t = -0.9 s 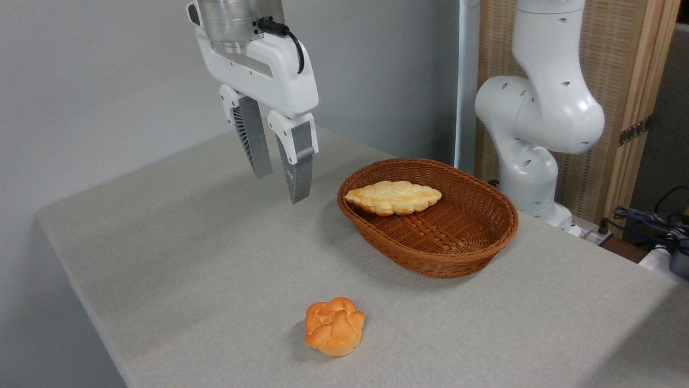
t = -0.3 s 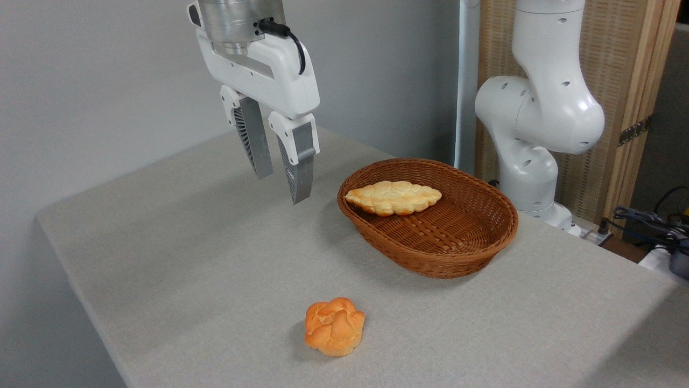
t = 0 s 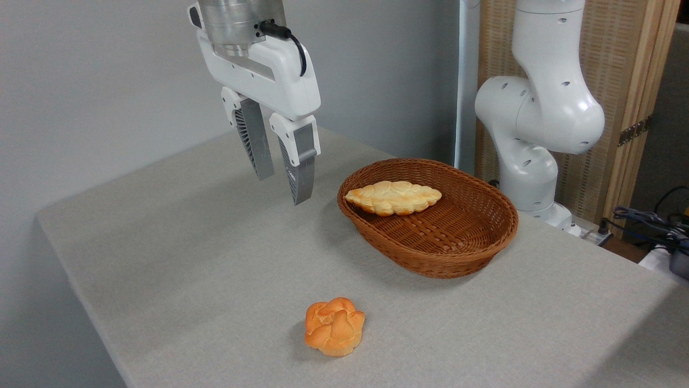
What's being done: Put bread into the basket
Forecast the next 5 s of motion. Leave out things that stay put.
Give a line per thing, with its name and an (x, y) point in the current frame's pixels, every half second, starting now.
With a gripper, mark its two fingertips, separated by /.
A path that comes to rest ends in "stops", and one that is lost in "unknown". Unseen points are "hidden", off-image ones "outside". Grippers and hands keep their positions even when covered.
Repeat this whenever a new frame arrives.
white robot gripper with gray fingers: (266, 177)/(303, 202) (262, 205)/(302, 231) (295, 272)/(332, 298) (322, 308)/(359, 331) (324, 310)/(365, 335) (312, 301)/(355, 329) (318, 306)/(361, 333) (323, 314)/(362, 340) (326, 319)/(359, 340) (330, 322)/(355, 339) (333, 318)/(350, 329)

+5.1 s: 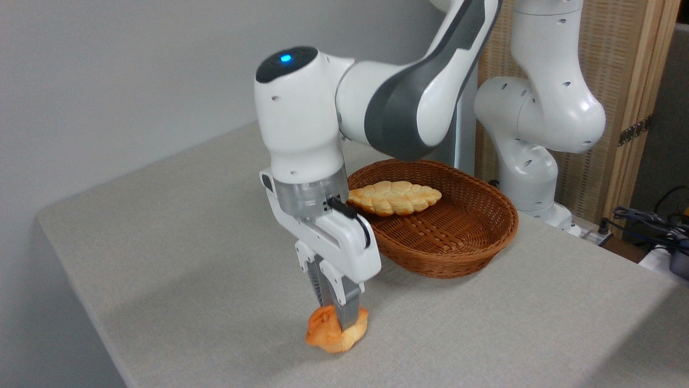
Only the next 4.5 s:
round orange bread roll: (337, 327) (384, 202) (400, 212) (415, 222) (427, 230) stops
white robot gripper with gray fingers: (334, 317)/(349, 327) (380, 194)/(395, 202) (396, 202)/(410, 209) (412, 210)/(425, 217) (413, 212)/(427, 220) (353, 190)/(374, 207) (293, 168)/(322, 193) (269, 162)/(303, 189) (269, 167)/(304, 192) (269, 170)/(306, 194)

